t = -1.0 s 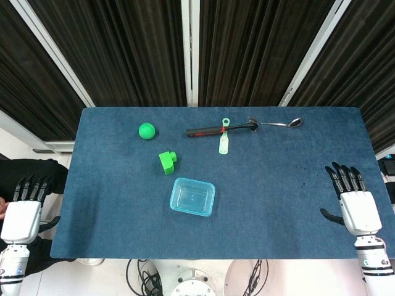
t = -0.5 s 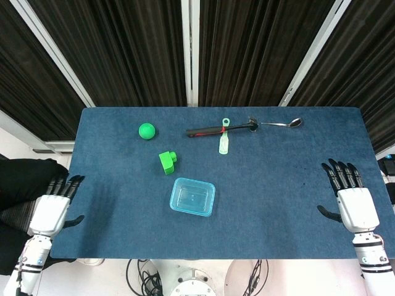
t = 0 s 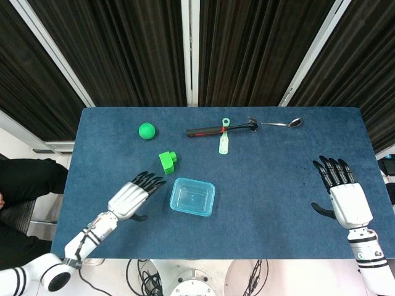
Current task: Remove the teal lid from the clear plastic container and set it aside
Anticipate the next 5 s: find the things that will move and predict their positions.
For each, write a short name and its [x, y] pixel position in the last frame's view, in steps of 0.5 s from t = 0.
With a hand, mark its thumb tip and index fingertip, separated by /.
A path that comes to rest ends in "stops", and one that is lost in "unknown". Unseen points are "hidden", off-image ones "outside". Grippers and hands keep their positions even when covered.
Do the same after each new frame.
teal lid: [193, 197] [193, 197] [193, 197] [194, 197] [204, 198] [208, 198] stops
clear plastic container: [193, 197] [193, 197] [193, 197] [194, 198] [204, 198] [208, 199] stops
left robot hand: [147, 217]/[165, 181] [175, 216]/[197, 181] [178, 214]/[201, 179] [183, 215]/[203, 180] [194, 215]/[212, 181] [201, 215]/[217, 181] [202, 216]/[217, 181] [202, 215]/[217, 181] [201, 215]/[217, 181] [201, 215]/[221, 182] [201, 216]/[221, 182]
right robot hand: [312, 203]/[313, 161] [315, 207]/[317, 164] [298, 211]/[294, 170] [264, 214]/[255, 174] [235, 215]/[223, 179] [225, 220]/[212, 187] [224, 220]/[211, 187] [225, 219]/[212, 184] [224, 218]/[213, 183] [224, 217]/[212, 190] [224, 217]/[214, 194]

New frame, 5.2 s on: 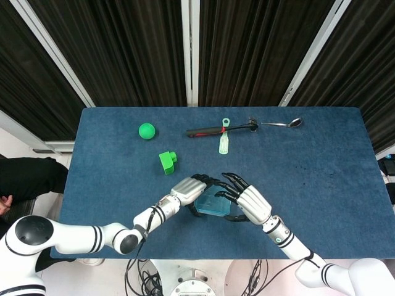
teal lid: [209, 197] [209, 196] [210, 195] [210, 194] [212, 192] [220, 183] [237, 171] [257, 170] [267, 178] [266, 184] [266, 184]
clear plastic container: [209, 199] [209, 199] [210, 199] [210, 199] [212, 199] [215, 201] stops
left robot hand: [201, 216]/[221, 181] [199, 217]/[220, 181] [200, 218]/[221, 181] [202, 218]/[222, 181] [199, 215]/[218, 177] [189, 207]/[206, 168] [168, 195]/[180, 154] [133, 184]/[134, 142] [92, 184]/[81, 141] [63, 196]/[50, 153] [56, 210]/[45, 168]
right robot hand: [224, 216]/[215, 195] [225, 216]/[217, 196] [226, 210]/[220, 197] [226, 206]/[221, 201] [228, 203]/[223, 198] [237, 191]/[232, 186] [253, 176]/[249, 171] [267, 176]/[267, 156] [282, 186]/[288, 147] [306, 199]/[312, 162] [312, 213]/[317, 175]

